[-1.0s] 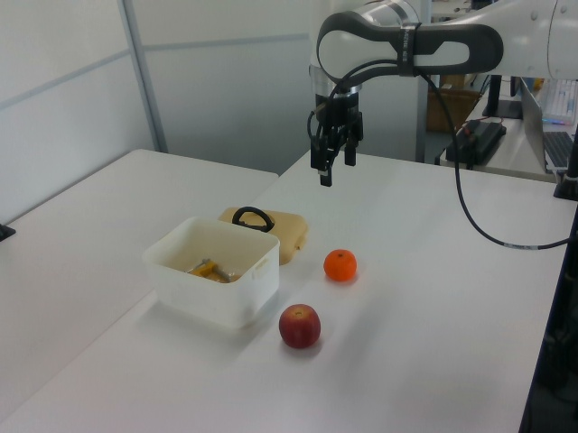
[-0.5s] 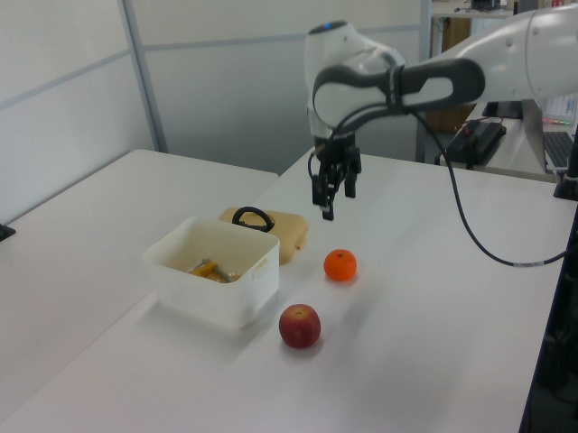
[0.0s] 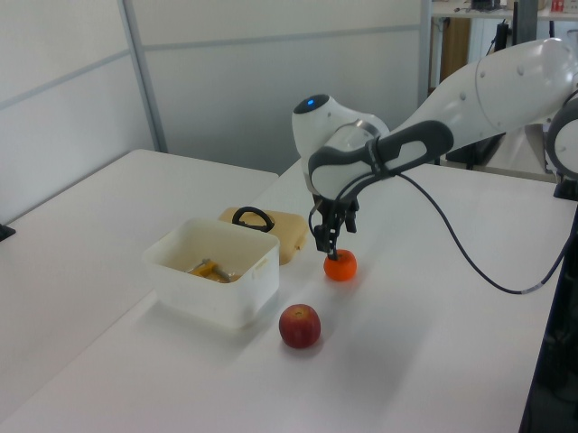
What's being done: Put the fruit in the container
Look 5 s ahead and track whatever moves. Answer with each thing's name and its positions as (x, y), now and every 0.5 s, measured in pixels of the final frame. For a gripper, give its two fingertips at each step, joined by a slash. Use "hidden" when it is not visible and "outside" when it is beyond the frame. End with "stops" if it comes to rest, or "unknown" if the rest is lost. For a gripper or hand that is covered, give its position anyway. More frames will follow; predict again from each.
orange: (340, 265) (341, 265) (327, 234) (300, 206) (259, 231) (247, 278) stops
red apple: (300, 326) (300, 326) (300, 326) (300, 326) (300, 326) (300, 326) (300, 326) (300, 326) (295, 318) (264, 246) (247, 238)
gripper: (352, 232)/(334, 258) (359, 254)/(343, 282) (348, 243)/(333, 264) (319, 197)/(298, 211) (269, 238)/(243, 251) (271, 231)/(237, 248) (297, 259)/(268, 284) (310, 306)/(288, 337) (310, 310)/(291, 338) (282, 244)/(255, 264) (266, 235)/(236, 249)

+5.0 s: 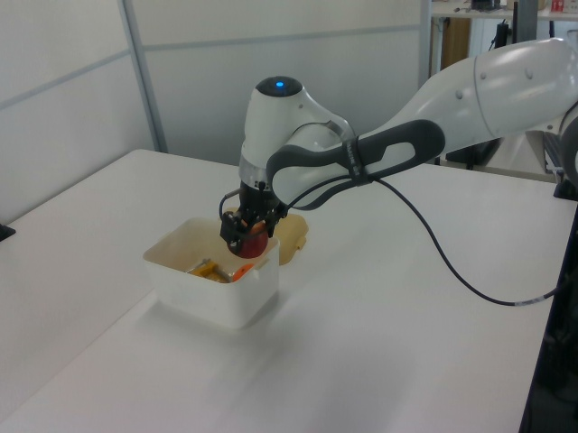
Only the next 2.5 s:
red apple: (247, 238) (200, 262) (184, 268) stops
gripper: (266, 235)/(236, 249) (265, 229)/(230, 244) (304, 221)/(274, 244) (345, 198)/(324, 222) (353, 194)/(334, 218) (353, 193)/(334, 217)

